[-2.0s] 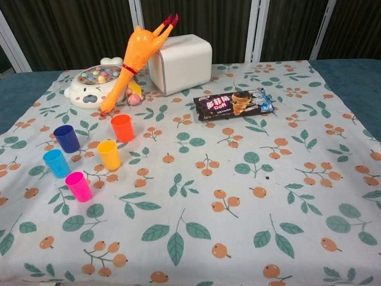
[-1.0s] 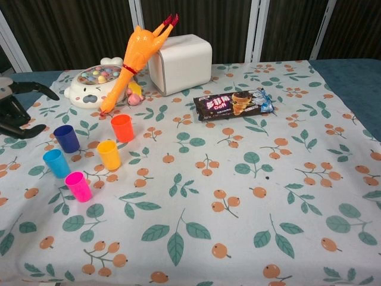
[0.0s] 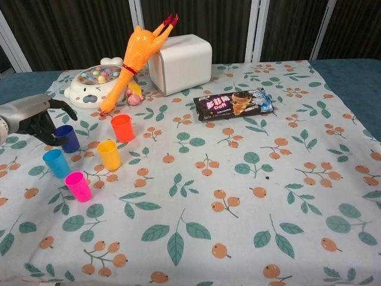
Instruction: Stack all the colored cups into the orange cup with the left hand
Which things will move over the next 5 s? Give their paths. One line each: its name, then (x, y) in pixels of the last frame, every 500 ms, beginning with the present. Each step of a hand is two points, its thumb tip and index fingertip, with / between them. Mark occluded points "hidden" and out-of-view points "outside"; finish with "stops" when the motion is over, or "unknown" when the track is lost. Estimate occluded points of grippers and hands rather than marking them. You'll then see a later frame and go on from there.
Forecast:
dark blue cup: (67, 139) (67, 139) (74, 127) (104, 98) (111, 108) (115, 116) (123, 127) stops
yellow cup: (109, 155) (109, 155) (109, 155) (109, 155) (109, 155) (109, 155) (109, 155) (109, 155) (109, 155) (109, 153) (110, 138)
left robot hand: (68, 139)/(77, 120) (68, 141)/(75, 129) (76, 128)/(81, 117) (106, 98)/(110, 87) (114, 109)/(118, 98) (118, 116)/(123, 98) (126, 122)/(133, 86) (124, 153)/(137, 119) (113, 159)/(124, 136) (108, 156)/(116, 141) (110, 142)/(116, 127)

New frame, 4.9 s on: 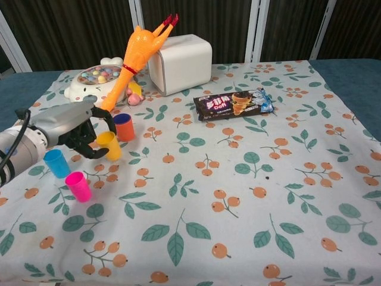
yellow cup: (109, 146) (115, 107) (117, 109) (122, 123) stops
light blue cup: (57, 163) (57, 163) (57, 163) (57, 163) (57, 163) (57, 163) (57, 163) (58, 164) (71, 114) (100, 107) (118, 107)
left robot hand: (109, 150)/(115, 135) (115, 110)/(119, 96) (118, 111)/(121, 98) (119, 116)/(123, 80) (79, 142)/(92, 103) (46, 167)/(63, 138) (52, 167)/(63, 150) (58, 169)/(65, 154) (70, 119)/(76, 104) (101, 111)/(105, 98) (119, 111)/(122, 97)

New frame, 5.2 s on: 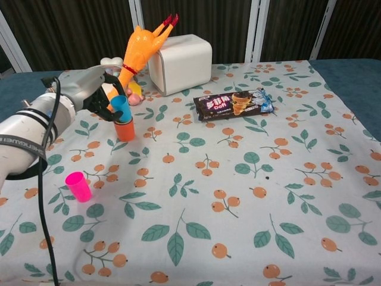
light blue cup: (121, 109) (121, 122) (123, 125) stops
pink cup: (79, 187) (79, 187) (79, 187) (79, 187) (79, 187) (79, 187) (78, 186) (81, 173) (102, 122) (130, 101) (119, 105)
left robot hand: (123, 113)/(126, 98) (119, 120)/(124, 97) (116, 123)/(124, 79) (57, 184)/(81, 129) (66, 191)/(84, 154) (76, 194)/(90, 168) (80, 192)/(89, 176) (83, 178)/(90, 165) (104, 126)/(109, 113) (135, 104)/(135, 92) (123, 107)/(124, 95)

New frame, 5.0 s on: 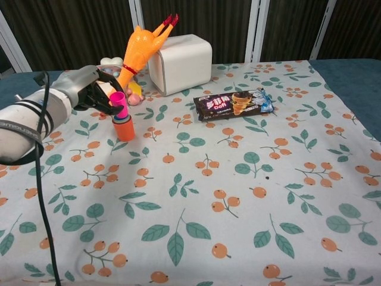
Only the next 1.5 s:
pink cup: (119, 105) (120, 115) (122, 124) (122, 124)
left robot hand: (123, 107)/(124, 95) (121, 113)/(121, 92) (81, 134)/(90, 90) (24, 161)/(49, 105)

